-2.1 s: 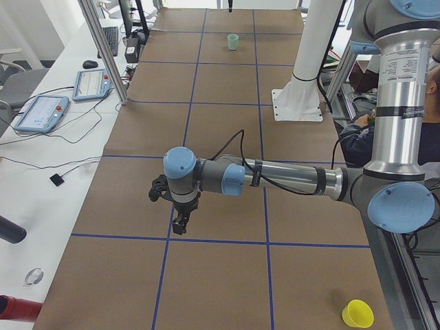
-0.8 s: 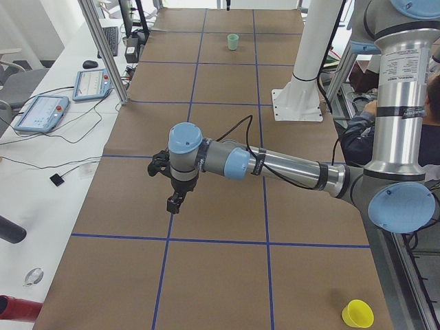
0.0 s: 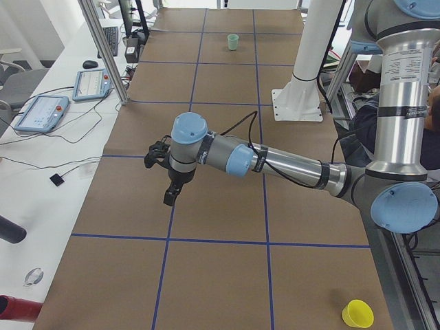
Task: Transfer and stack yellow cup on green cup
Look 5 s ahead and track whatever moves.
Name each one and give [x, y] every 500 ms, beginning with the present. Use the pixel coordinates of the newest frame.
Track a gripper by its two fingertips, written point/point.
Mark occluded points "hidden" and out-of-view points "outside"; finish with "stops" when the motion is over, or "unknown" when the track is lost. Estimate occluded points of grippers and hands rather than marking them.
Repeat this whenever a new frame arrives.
robot's left gripper: [171, 203]/[183, 183] [179, 210]/[183, 188] [193, 238]/[183, 216] [237, 285]/[211, 268] [291, 311]/[256, 301] [320, 320]/[283, 318] [305, 302]/[270, 308] [306, 286]/[278, 303] [321, 281]/[302, 304] [331, 277]/[318, 303] [330, 280]/[321, 307]

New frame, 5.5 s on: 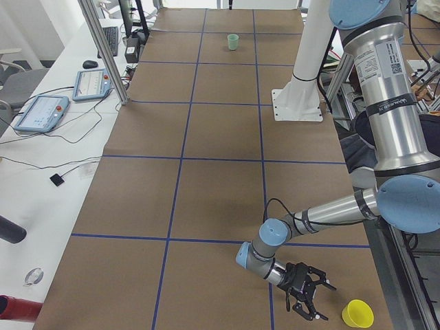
yellow cup: [357, 314] [357, 314] [357, 314] [357, 314] [357, 314] [357, 314] [358, 314] [359, 315] [361, 315] [364, 317] [367, 319]
robot's left gripper: [336, 292]/[328, 319] [334, 282]/[328, 309] [336, 280]/[331, 307] [341, 290]/[338, 318] [343, 288]/[341, 316] [348, 293]/[347, 322] [353, 299]/[353, 329] [355, 300]/[356, 329] [358, 304]/[359, 327] [359, 305]/[360, 327] [366, 308]/outside

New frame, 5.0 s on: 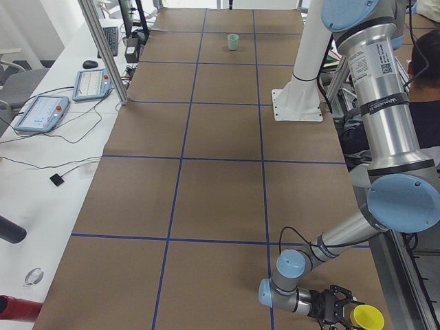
yellow cup: [366, 318] [370, 323] [375, 328] hidden hidden [284, 321] [232, 250] [180, 179] [131, 109] [164, 85] [198, 60]
robot's left gripper: [365, 307]/outside [369, 312]/outside [373, 318]/outside outside outside [264, 311]/[239, 308] [189, 260]/[174, 246] [143, 192]/[140, 177] [130, 117]/[136, 104] [165, 72]/[175, 64] [201, 53]/[212, 47]
robot's right gripper: [232, 11]/[233, 6] [232, 11]/[233, 6] [232, 11]/[233, 6] [232, 11]/[233, 6] [232, 11]/[233, 6] [231, 10]/[232, 5] [229, 10]/[230, 5] [223, 8]/[223, 3] [217, 5]/[216, 0] [214, 4]/outside [206, 4]/[202, 0]

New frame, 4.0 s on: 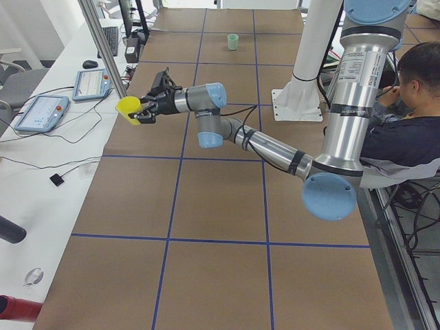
yellow cup: [130, 110] [164, 86] [197, 61] [215, 49] [217, 49] [214, 55] [206, 63] stops
robot's left gripper: [130, 118]/[135, 106] [164, 73]/[173, 65] [201, 53]/[211, 47] [217, 50]/[229, 47] [217, 47]/[230, 47] [206, 55]/[218, 52] [201, 64]/[213, 60] [201, 67]/[213, 64] [202, 64]/[214, 62] stops
robot's right gripper: [217, 5]/[216, 0] [214, 4]/outside [206, 4]/[203, 0] [196, 7]/[193, 5] [192, 13]/[191, 13] [194, 20]/[194, 20] [195, 29]/[196, 29] [196, 41]/[197, 39] [199, 51]/[198, 47] [204, 56]/[203, 52] [206, 58]/[205, 54]

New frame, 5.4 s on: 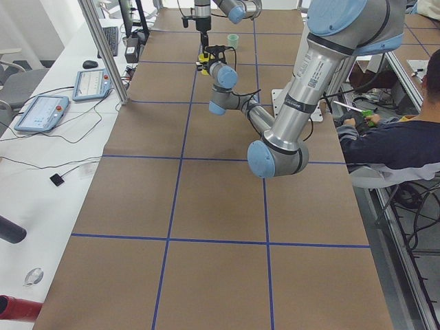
yellow cup: [205, 64] [204, 65] [204, 65] [204, 65] [199, 55] [194, 44] [191, 36] [191, 29] [196, 24] [212, 23] [227, 22]
robot's left gripper: [201, 63]/[213, 62] [201, 63]/[213, 62] [202, 63]/[212, 62] [199, 64]/[215, 63] [197, 65]/[213, 63] [182, 83]/[198, 80] [169, 130]/[182, 121] [155, 173]/[164, 158] [152, 216]/[167, 198] [170, 242]/[185, 221] [185, 244]/[197, 221]
robot's right gripper: [207, 59]/[206, 55] [209, 62]/[208, 58] [207, 62]/[207, 61] [206, 61]/[206, 61] [205, 55]/[205, 55] [195, 40]/[195, 40] [191, 28]/[191, 28] [192, 22]/[192, 22] [195, 19]/[195, 19] [212, 16]/[212, 16] [227, 19]/[227, 19]

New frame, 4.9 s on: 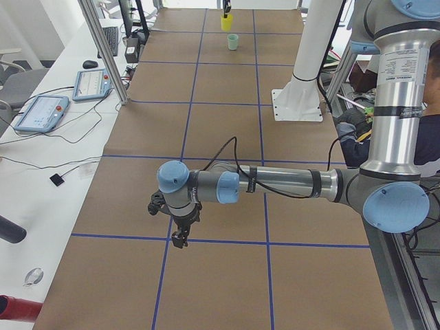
yellow cup: [226, 22] [230, 26] [231, 27] [232, 29] [233, 31] [233, 34] [233, 37] stops
robot's right gripper: [226, 19]/[226, 18] [231, 22]/[230, 22] [231, 24]/[231, 24] [233, 26]/[233, 26] [233, 28]/[233, 28] [233, 28]/[233, 28] [233, 28]/[233, 28] [234, 29]/[232, 25] [233, 26]/[230, 21] [226, 13]/[225, 7] [225, 6]/outside

